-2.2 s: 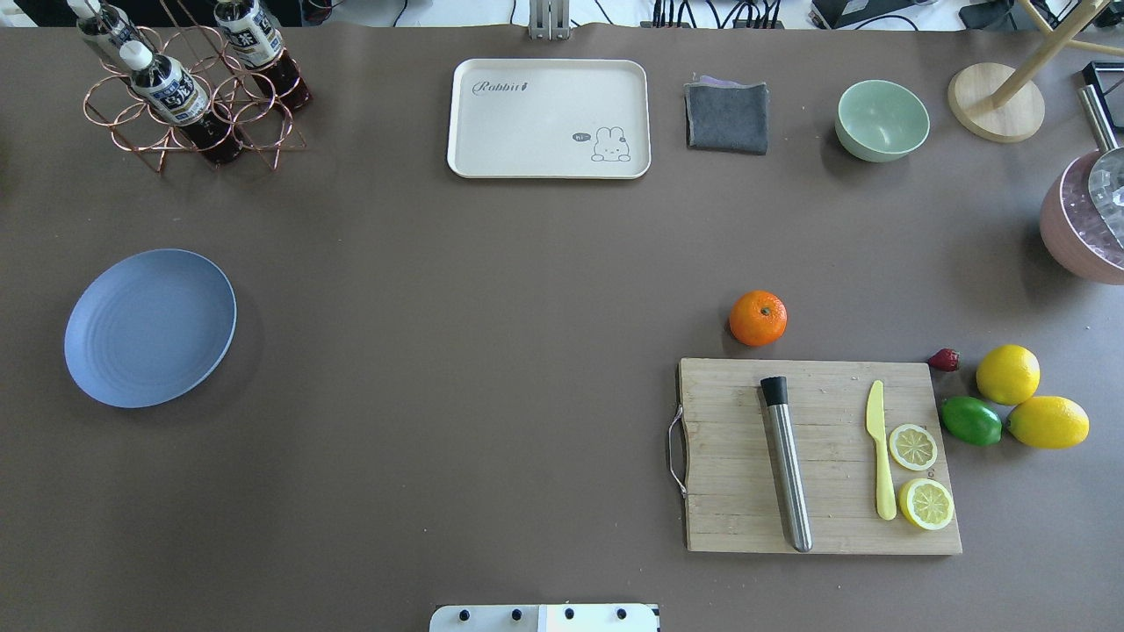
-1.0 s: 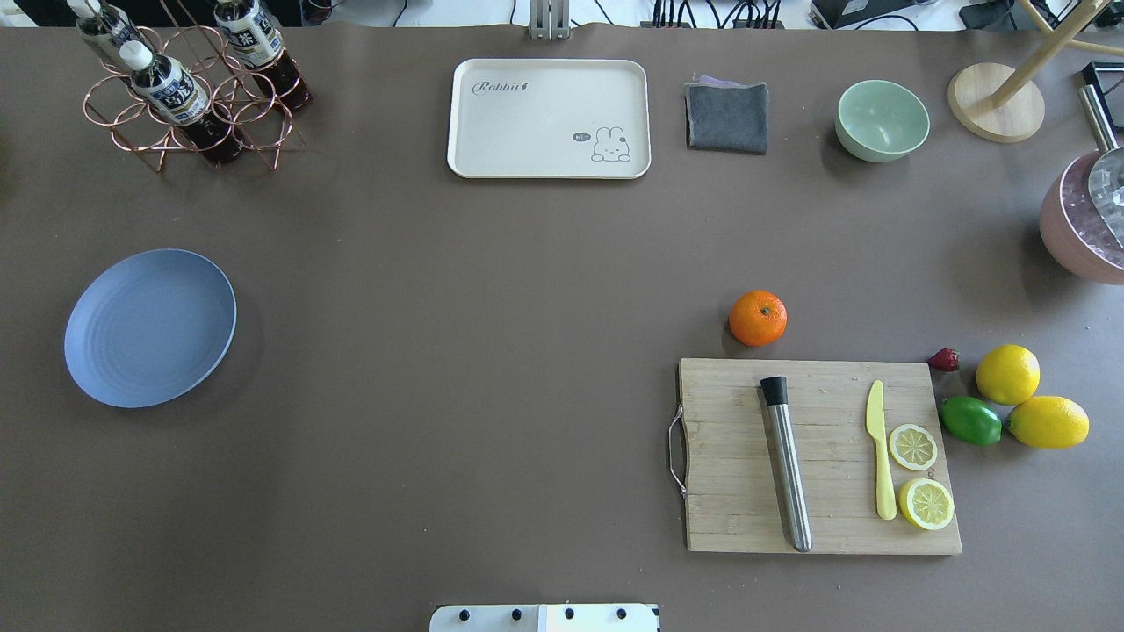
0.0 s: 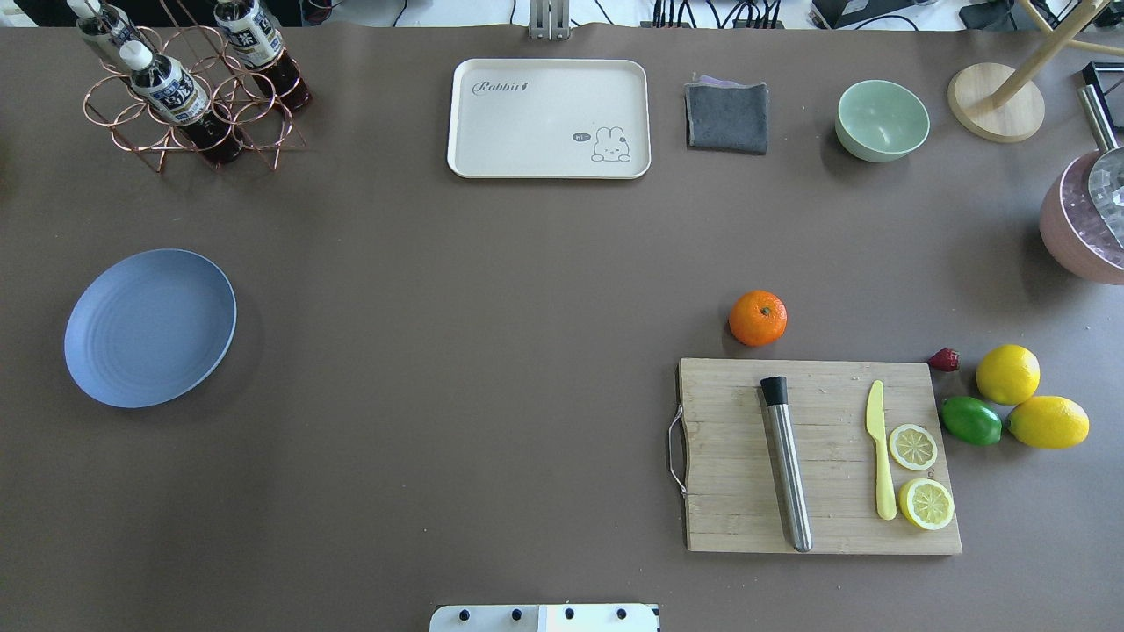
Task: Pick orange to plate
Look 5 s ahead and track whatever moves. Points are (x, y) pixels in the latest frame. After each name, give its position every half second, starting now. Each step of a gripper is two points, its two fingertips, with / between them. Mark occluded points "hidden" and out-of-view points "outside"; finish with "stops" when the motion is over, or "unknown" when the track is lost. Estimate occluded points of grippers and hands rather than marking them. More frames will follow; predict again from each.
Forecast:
blue plate: (151, 328) (151, 328) (151, 328) (151, 328) (161, 321) (225, 294) (327, 275) (457, 316) (534, 361) (549, 367) (564, 374)
robot's left gripper: outside outside outside/(51, 308) (56, 311)/(106, 309) (91, 313)/(103, 312) (124, 295)/(126, 294) (252, 281)/(254, 280) (384, 327)/(386, 326) (471, 383)/(473, 382) (484, 388)/(487, 387) (458, 392)/(506, 378)
robot's right gripper: outside outside outside outside outside outside outside (1095, 228)/outside (944, 236)/(1000, 223) (788, 285)/(850, 272) (723, 319)/(783, 305)

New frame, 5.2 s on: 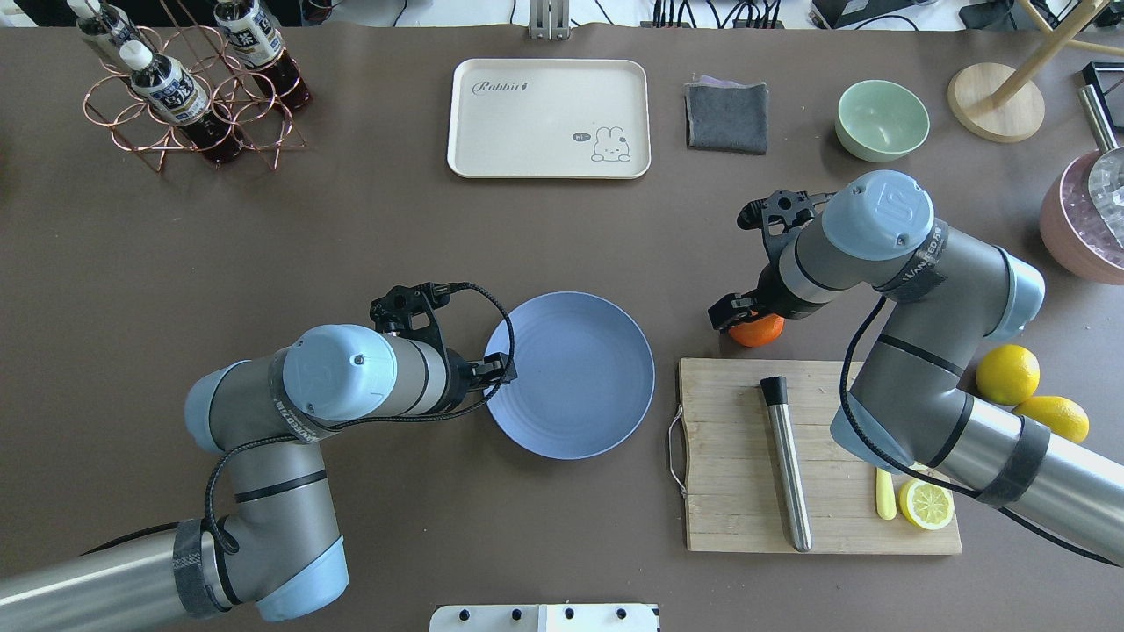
orange: (755, 320) (701, 332) (647, 344) (601, 357) (577, 371) (555, 384) stops
robot's left gripper: (458, 390)/(506, 376) (457, 388)/(505, 374) (412, 329)/(461, 315) (282, 262)/(332, 253) (264, 253)/(316, 244) (262, 249)/(315, 240) (178, 184)/(235, 179) outside/(62, 139) outside outside outside
robot's right gripper: (721, 323)/(779, 309) (731, 320)/(778, 309) (678, 310)/(729, 300) (552, 366)/(606, 358) (525, 387)/(578, 378) (520, 386)/(584, 376) (577, 333)/(644, 326) (855, 219)/(918, 210) outside outside outside

